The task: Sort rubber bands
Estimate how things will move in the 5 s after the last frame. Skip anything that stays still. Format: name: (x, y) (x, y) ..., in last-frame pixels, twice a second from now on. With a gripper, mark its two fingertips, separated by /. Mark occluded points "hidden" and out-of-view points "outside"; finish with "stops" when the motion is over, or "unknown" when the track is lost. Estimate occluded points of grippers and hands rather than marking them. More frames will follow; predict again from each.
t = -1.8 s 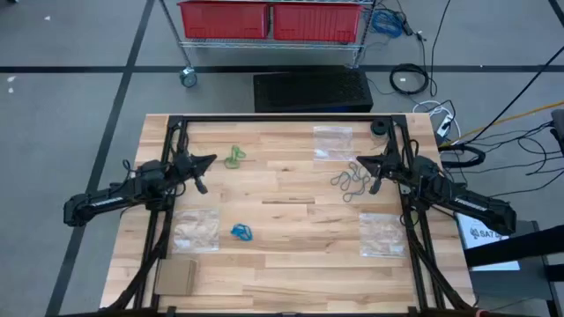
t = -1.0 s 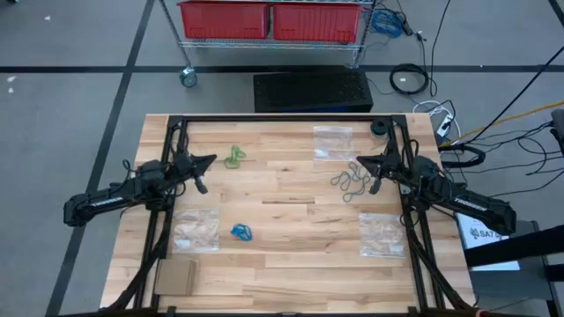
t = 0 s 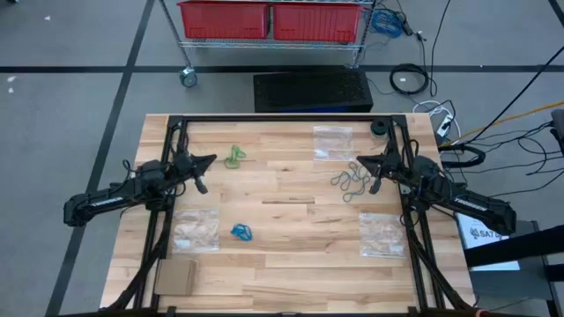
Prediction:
clear plastic zip bag: (333, 143) (333, 143) (333, 143) (333, 143) (332, 143) (329, 143) (321, 144) (317, 147) (298, 158) (292, 162) (296, 170)
robot's right gripper: (356, 157)/(356, 157) (360, 153)/(360, 153) (348, 160)/(351, 156) (346, 160)/(349, 155) (353, 153)/(358, 152) (345, 151)/(349, 151) (330, 151)/(330, 151) (335, 155)/(335, 155) (302, 163)/(302, 163) (308, 158)/(308, 158) (325, 170)/(325, 170)

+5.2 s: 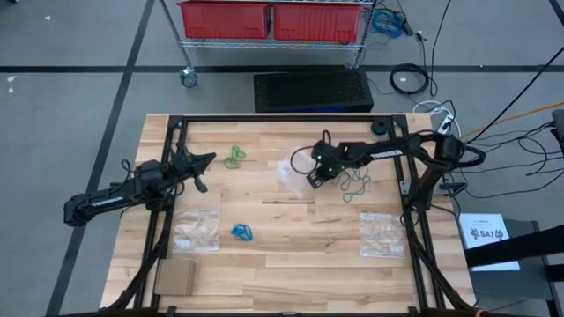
clear plastic zip bag: (299, 173) (294, 173) (295, 174) (296, 177) (297, 178) (296, 178) (293, 172) (289, 166) (282, 144) (277, 122) (289, 130)
robot's left gripper: (217, 156)/(217, 156) (217, 155)/(217, 156) (218, 158)/(218, 158) (218, 160)/(218, 161) (218, 161)/(218, 161) (220, 161)/(221, 165) (222, 162)/(224, 168) (223, 164)/(224, 169) (224, 160)/(225, 166) (225, 161)/(225, 166) (241, 153)/(242, 157)
robot's right gripper: (316, 177)/(316, 177) (304, 159)/(304, 158) (293, 154)/(297, 149) (297, 157)/(299, 155) (299, 141)/(299, 141) (300, 164)/(303, 158) (300, 164)/(303, 159) (295, 153)/(295, 153) (297, 127)/(297, 127) (301, 119)/(301, 119) (308, 120)/(308, 120)

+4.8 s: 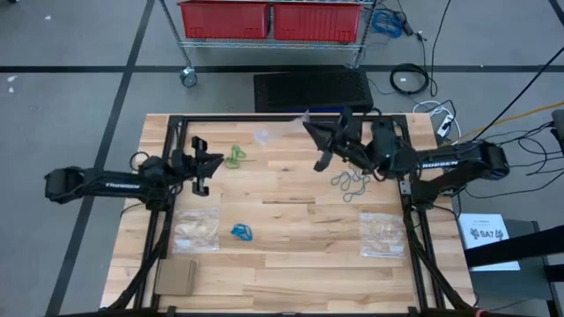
clear plastic zip bag: (282, 129) (300, 131) (298, 134) (296, 136) (292, 139) (296, 161) (291, 173) (289, 175) (288, 175) (291, 173) (282, 165)
robot's left gripper: (227, 155)/(228, 159) (267, 155)/(268, 164) (287, 151)/(289, 161) (291, 142)/(295, 152) (293, 154)/(293, 154) (286, 164)/(286, 164) (270, 168)/(270, 168) (270, 170)/(270, 170) (270, 170)/(270, 170) (272, 165)/(274, 171) (273, 159)/(274, 169)
robot's right gripper: (304, 123)/(304, 123) (312, 117)/(312, 117) (310, 119)/(310, 119) (304, 123)/(304, 123) (305, 129)/(305, 129) (327, 148)/(331, 140) (317, 168)/(320, 158) (284, 175)/(285, 164) (276, 168)/(276, 167) (286, 162)/(286, 162) (299, 153)/(299, 153)

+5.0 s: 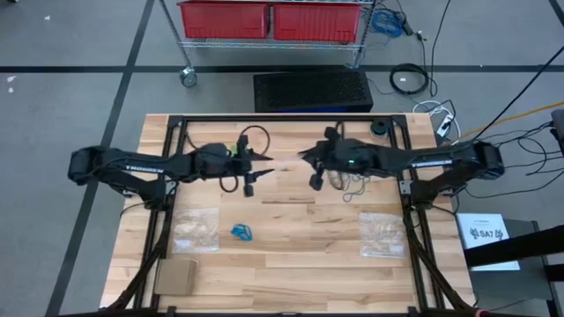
clear plastic zip bag: (282, 165) (286, 153) (289, 143) (289, 143) (289, 152) (290, 161) (291, 166) (293, 171) stops
robot's left gripper: (273, 159)/(274, 169) (263, 146)/(265, 156) (273, 146)/(275, 156) (273, 148)/(273, 149) (275, 155)/(275, 155) (273, 165)/(273, 165) (263, 171)/(263, 171) (274, 169)/(274, 169) stops
robot's right gripper: (299, 153)/(299, 153) (305, 137)/(305, 137) (301, 137)/(301, 137) (300, 140)/(300, 140) (306, 154)/(307, 154) (306, 159)/(311, 150) (313, 162)/(318, 149) (286, 171)/(289, 161) (273, 173)/(274, 165) (276, 168)/(276, 168) (287, 168)/(287, 167)

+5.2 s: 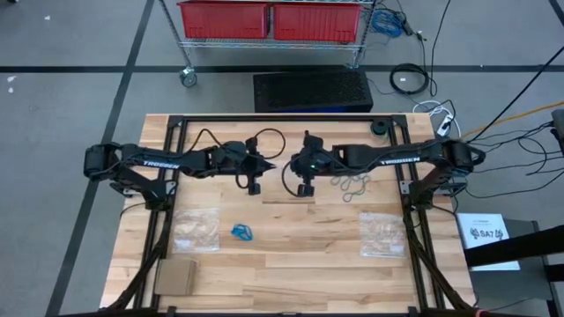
robot's right gripper: (294, 167)/(295, 166) (309, 169)/(309, 169) (317, 172)/(318, 171) (307, 173)/(309, 164) (292, 168)/(292, 168) (290, 168)/(290, 168) (285, 158)/(285, 158) (289, 180)/(289, 180) (282, 168)/(283, 161) (279, 181)/(281, 168) (282, 182)/(284, 166)

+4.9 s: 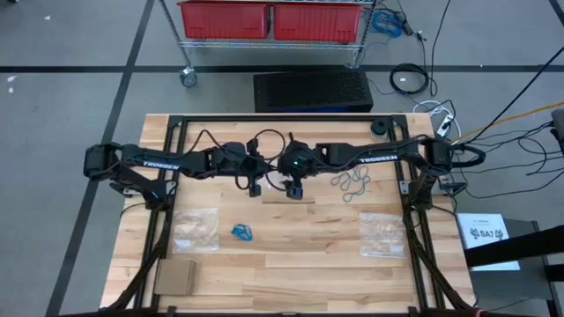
grey rubber band: (355, 172) (355, 172) (355, 172) (355, 172) (355, 172) (354, 172) (353, 172) (327, 167) (295, 161) (290, 163) (284, 165)
robot's right gripper: (281, 182)/(282, 167) (288, 177)/(290, 161) (332, 167)/(337, 153) (342, 174)/(348, 164) (343, 175)/(347, 168) (343, 171)/(343, 171) (333, 168)/(333, 168) (324, 165)/(324, 165) (300, 155)/(300, 155) (288, 156)/(288, 156) (292, 160)/(292, 160)

